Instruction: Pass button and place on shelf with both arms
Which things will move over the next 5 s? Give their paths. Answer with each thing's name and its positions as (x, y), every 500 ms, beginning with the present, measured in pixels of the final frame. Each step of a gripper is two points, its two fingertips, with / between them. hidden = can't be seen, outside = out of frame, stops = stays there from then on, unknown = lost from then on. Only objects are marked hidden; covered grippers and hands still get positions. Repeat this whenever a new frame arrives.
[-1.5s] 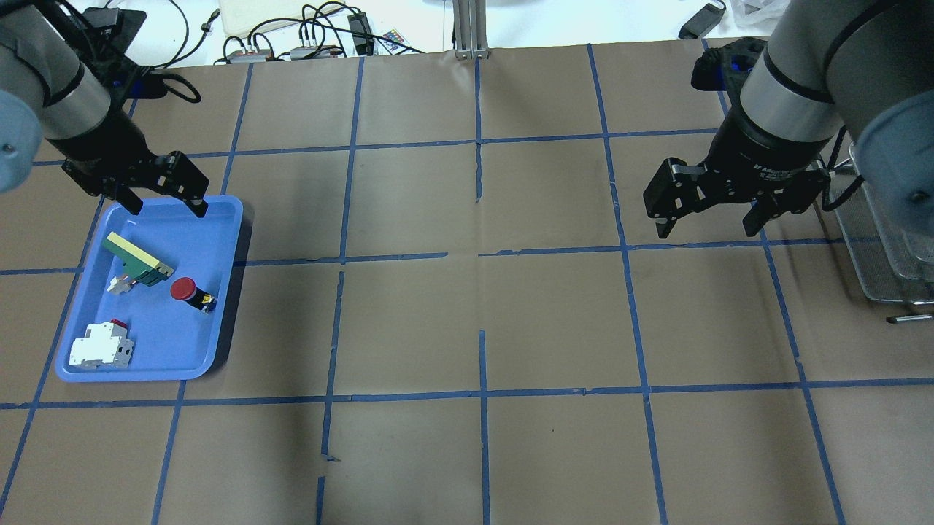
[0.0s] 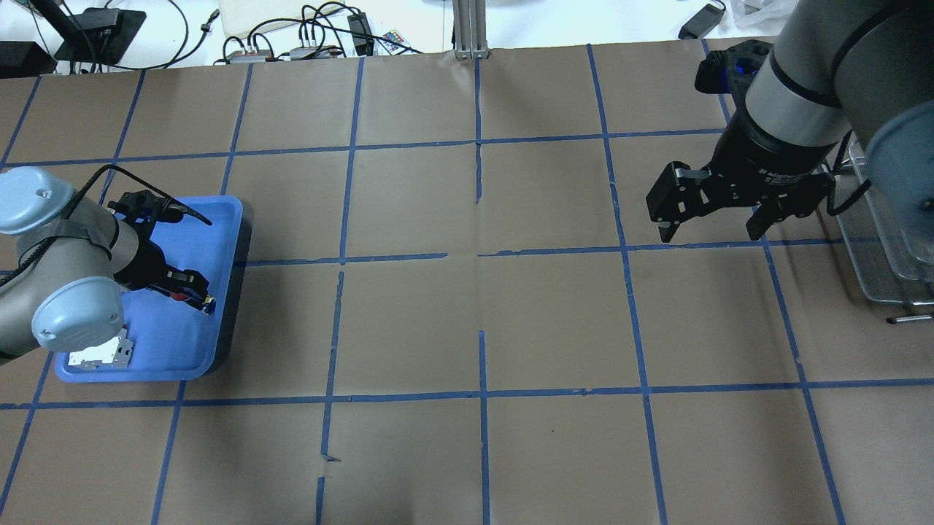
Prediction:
red push button: (191, 295) (212, 271) (233, 247) (285, 216) (426, 173) (523, 177) (569, 187) (588, 176) (598, 160) stops
robot's left gripper: (171, 291)/(203, 296) (176, 284)/(199, 288) (175, 256)/(197, 257) (272, 212)/(291, 203) (410, 169)/(429, 154) (501, 176)/(523, 159) (548, 193)/(572, 176) (567, 180)/(591, 158) (575, 165)/(600, 142) stops
robot's right gripper: (667, 235)/(747, 233) (667, 232)/(746, 228) (665, 227)/(734, 207) (664, 220)/(713, 187) (654, 210)/(692, 169) (664, 208)/(678, 153) (651, 202)/(658, 141) (634, 210)/(637, 148) (633, 214)/(636, 148) (631, 205)/(635, 137) (626, 197)/(631, 128)

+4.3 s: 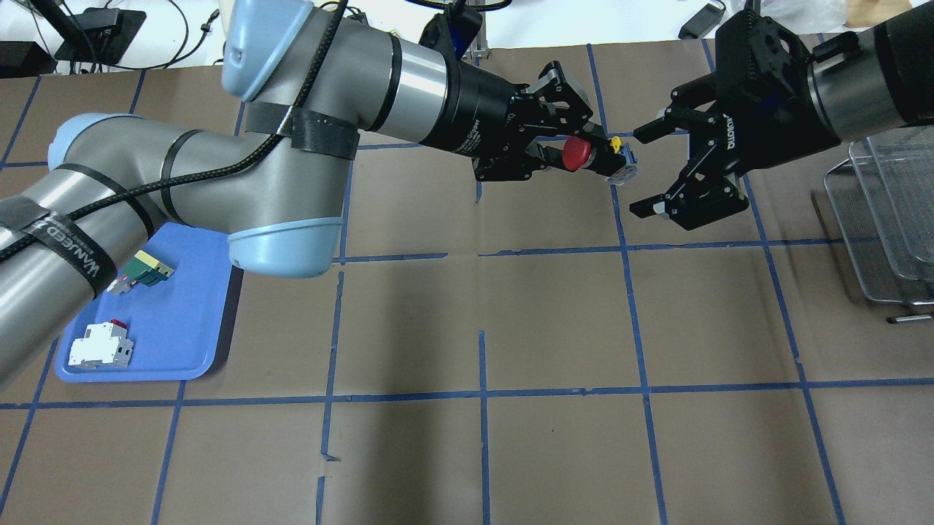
red push button: (600, 157) (601, 156) (602, 158) (604, 160) (604, 160) (604, 159) (609, 155) (626, 155) (736, 114) (868, 117) (924, 143)
robot's left gripper: (577, 163)/(602, 139) (578, 161)/(604, 138) (580, 164)/(606, 140) (581, 164)/(606, 141) (581, 165)/(607, 141) (581, 164)/(607, 141) (571, 168)/(614, 128) (518, 154)/(574, 99) (381, 173)/(445, 141) (244, 184)/(313, 167) (222, 187)/(293, 178)
robot's right gripper: (633, 210)/(636, 142) (627, 200)/(631, 131) (624, 195)/(629, 126) (618, 193)/(623, 126) (608, 197)/(613, 133) (601, 184)/(604, 155) (602, 182)/(605, 159) (616, 183)/(618, 160) (727, 134)/(730, 113) (877, 133)/(888, 121) outside

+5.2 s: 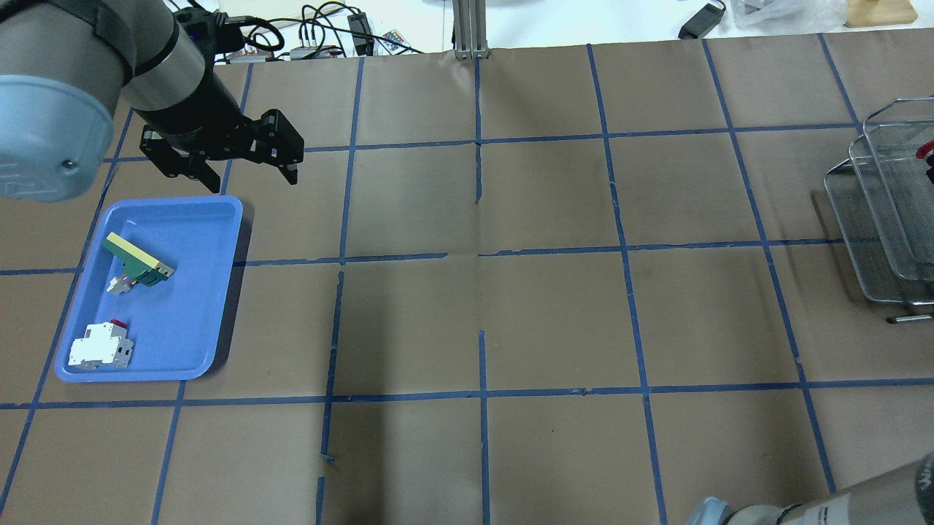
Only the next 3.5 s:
robot's right gripper: outside (924, 186)/outside (915, 180)/outside (847, 162)/(925, 164) (688, 185)/(772, 186) (650, 241)/(738, 239) (682, 245)/(771, 248) (694, 246)/(785, 252)

